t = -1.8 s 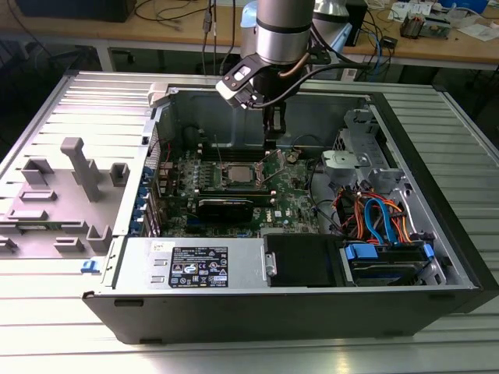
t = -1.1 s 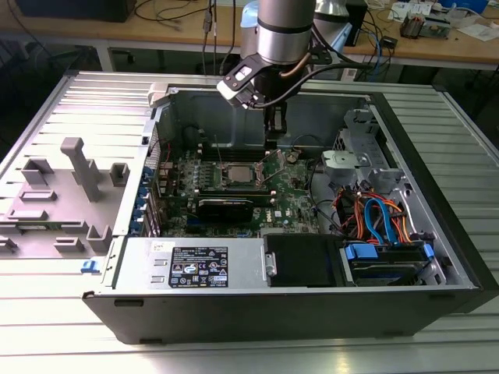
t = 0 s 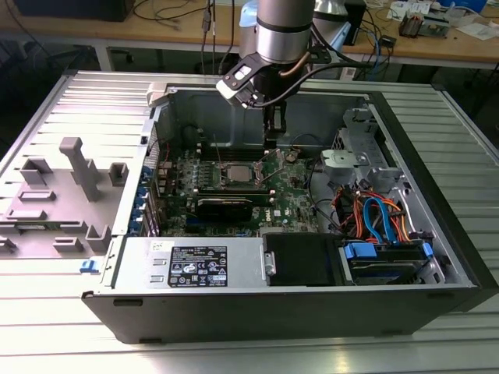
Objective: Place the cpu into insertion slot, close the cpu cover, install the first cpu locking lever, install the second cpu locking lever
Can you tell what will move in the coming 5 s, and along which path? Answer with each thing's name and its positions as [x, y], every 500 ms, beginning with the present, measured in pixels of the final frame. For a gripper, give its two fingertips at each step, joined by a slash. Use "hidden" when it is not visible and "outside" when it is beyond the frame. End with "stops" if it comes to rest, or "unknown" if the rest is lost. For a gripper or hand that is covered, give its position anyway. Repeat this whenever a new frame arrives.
metal CPU socket cover: [271, 166] [282, 169] [285, 171] [279, 168] [273, 166] stops
gripper: [270, 147]/[270, 147] [270, 147]/[270, 147] [270, 147]/[270, 147] [271, 147]/[271, 147] [271, 147]/[271, 147] [271, 147]/[271, 147] [273, 147]/[273, 147] [279, 148]/[279, 147] [282, 149]/[282, 148] [286, 151]/[286, 151] [294, 154]/[294, 154]

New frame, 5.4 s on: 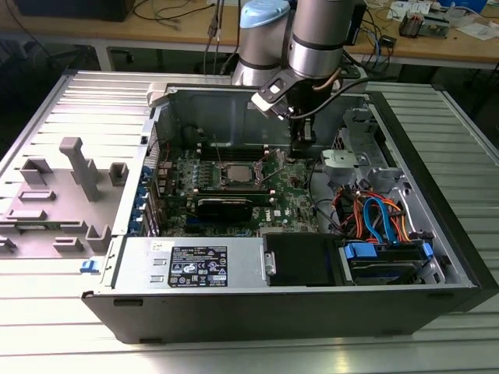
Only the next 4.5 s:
metal CPU socket cover: [271, 166] [271, 165] [266, 164] [256, 165] [243, 168] [242, 169] [241, 171] stops
gripper: [294, 157]/[294, 156] [290, 160]/[290, 160] [284, 160]/[283, 160] [272, 160]/[272, 160] [261, 160]/[261, 159] [251, 159]/[251, 159] [243, 161]/[243, 161] [240, 164]/[240, 163] stops

